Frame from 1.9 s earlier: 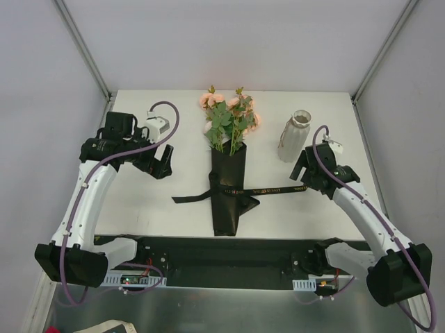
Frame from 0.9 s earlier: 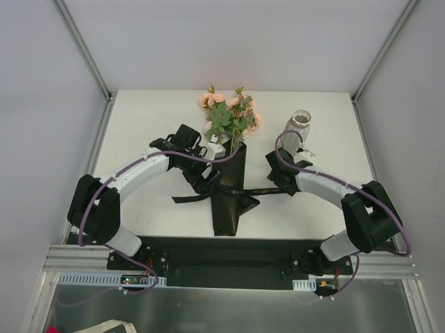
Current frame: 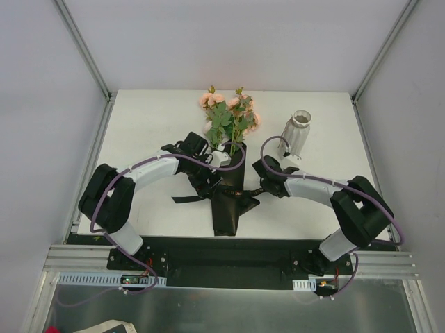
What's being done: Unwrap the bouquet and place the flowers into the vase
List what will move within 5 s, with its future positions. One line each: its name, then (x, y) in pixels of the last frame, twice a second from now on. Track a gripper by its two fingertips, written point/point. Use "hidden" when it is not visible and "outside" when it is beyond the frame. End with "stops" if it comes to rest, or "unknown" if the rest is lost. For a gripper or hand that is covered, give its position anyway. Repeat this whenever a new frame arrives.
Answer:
black ribbon with gold lettering: (235, 191) (235, 191) (235, 191) (237, 192) (238, 193) (240, 193) (238, 191) (222, 185) (228, 188) stops
robot's left gripper: (205, 184)/(213, 197) (208, 187)/(208, 187) (205, 185)/(211, 198) (210, 196)/(211, 198) (211, 190)/(211, 190) (207, 190)/(207, 190) (202, 184)/(202, 184) (160, 155)/(160, 155) (134, 158)/(156, 168) (134, 167)/(156, 176) (134, 168)/(155, 177)
robot's right gripper: (268, 184)/(273, 187) (281, 190)/(281, 190) (261, 186)/(279, 188) (243, 195)/(258, 188) (234, 205)/(247, 194) (237, 199)/(238, 198) (248, 191)/(248, 191) (310, 175)/(310, 175) (269, 187)/(296, 178) (233, 235)/(244, 212) (218, 236)/(228, 213)

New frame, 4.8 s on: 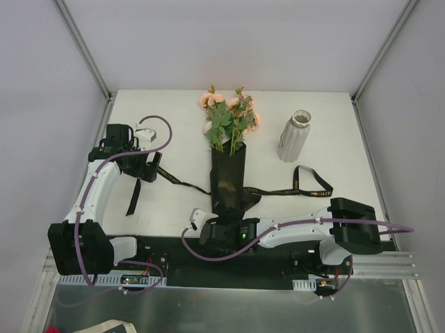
black wrapping paper: (229, 187) (229, 187) (230, 186) (230, 186) (230, 186) (228, 183) (226, 181) (225, 180) (225, 180) (221, 178) (216, 176)
robot's right gripper: (220, 236)/(230, 213) (217, 232)/(226, 211) (224, 232)/(234, 211) (225, 233)/(235, 212) (228, 232)/(238, 210) (223, 217)/(234, 198) (227, 203)/(246, 188) (223, 223)/(236, 202) (223, 220)/(234, 201) (217, 201)/(230, 186) (224, 189)/(249, 179)

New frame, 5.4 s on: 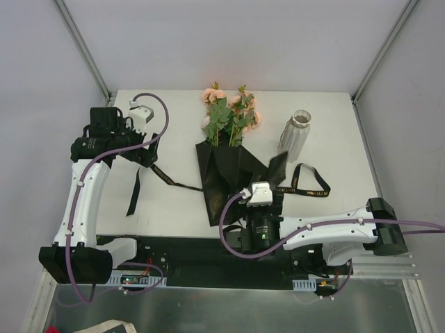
black wrapping paper: (233, 180) (235, 184) (247, 186) (246, 186) (246, 186) (233, 185) (222, 185) (215, 190) (208, 196) stops
robot's left gripper: (136, 147)/(158, 158) (144, 148)/(165, 161) (142, 150)/(164, 163) (142, 152)/(163, 165) (141, 153)/(162, 166) (121, 151)/(148, 159) (96, 149)/(128, 154) (99, 152)/(130, 158) (139, 136)/(164, 146) (170, 160)/(187, 168) (184, 171)/(194, 176)
robot's right gripper: (239, 190)/(268, 189) (272, 171)/(302, 174) (263, 173)/(278, 176) (260, 175)/(275, 177) (260, 175)/(260, 175) (205, 147)/(205, 147) (150, 181)/(168, 169) (169, 154)/(190, 145) (213, 146)/(232, 142) (227, 146)/(244, 145) (226, 145)/(241, 144)

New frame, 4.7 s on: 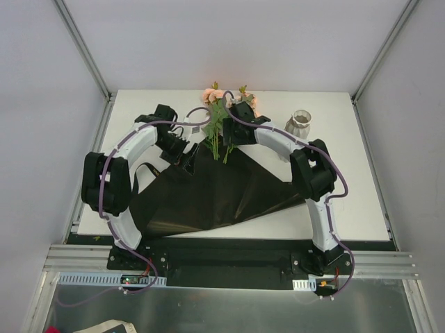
black wrapping paper: (208, 196) (208, 196) (209, 196) (211, 196) (211, 196) (217, 200) (222, 204) (222, 204) (222, 205) (222, 206) (225, 214)
bunch of peach roses: (216, 128) (216, 128) (209, 128) (205, 128) stops
long peach rose stem: (236, 130) (236, 128) (237, 119) (241, 91) (239, 107) (244, 111) (246, 110) (246, 108) (239, 120) (232, 134) (227, 141)
short peach rose stem: (241, 143) (240, 142) (243, 133) (249, 107) (246, 122) (249, 128) (253, 130) (253, 128) (247, 136) (240, 143) (236, 148)
robot's left gripper: (179, 166)/(194, 173) (185, 172)/(194, 176) (191, 173)/(191, 173) (188, 174)/(188, 174) (185, 174)/(185, 174) (181, 160)/(196, 169) (192, 159)/(203, 167) (203, 164)/(206, 167) (208, 168)/(208, 168) (213, 187)/(213, 187) (226, 245)/(221, 251)
robot's right gripper: (226, 143)/(242, 142) (228, 144)/(239, 145) (233, 144)/(233, 144) (242, 117)/(242, 117) (238, 134)/(239, 134) (243, 143)/(243, 143) (244, 145)/(244, 145) (243, 144)/(243, 144) (242, 145)/(242, 145) (225, 145)/(240, 145) (235, 151)/(251, 150)

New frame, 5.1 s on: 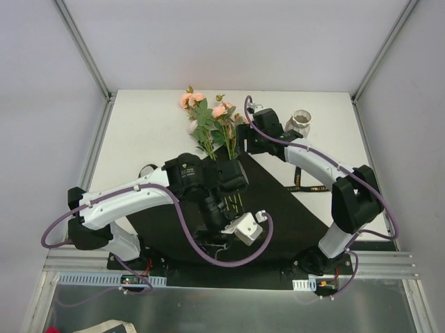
black wrapping paper: (226, 219) (227, 231) stops
robot's left gripper: (228, 250)/(216, 264) (232, 230)/(214, 257) (176, 165)/(187, 183) (174, 172)/(186, 187) (174, 176)/(187, 191) stops
robot's right gripper: (236, 150)/(253, 148) (235, 160)/(249, 158) (222, 147)/(232, 145) (221, 151)/(228, 149) (224, 153)/(230, 151) (225, 145)/(232, 143) (225, 150)/(232, 148) (226, 152)/(231, 150) (222, 151)/(222, 151) (228, 160)/(236, 157) (234, 179)/(239, 176)

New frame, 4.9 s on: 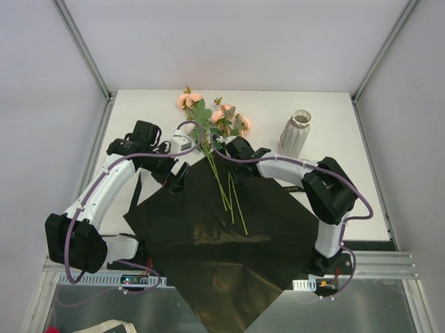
bunch of peach roses: (201, 130) (201, 130) (201, 130) (187, 136) (177, 140) stops
long peach rose stem: (225, 144) (225, 144) (225, 144) (221, 145) (220, 124) (252, 66) (321, 28) (320, 32) (313, 44) (306, 60) (300, 60)
robot's right gripper: (234, 179)/(239, 176) (235, 175)/(242, 171) (232, 181)/(238, 177) (235, 182)/(235, 182) (236, 160)/(236, 160) (264, 108)/(264, 108) (313, 42)/(313, 42) (310, 58)/(310, 58) (305, 80)/(308, 80) (300, 91)/(315, 90) (233, 121)/(256, 113)

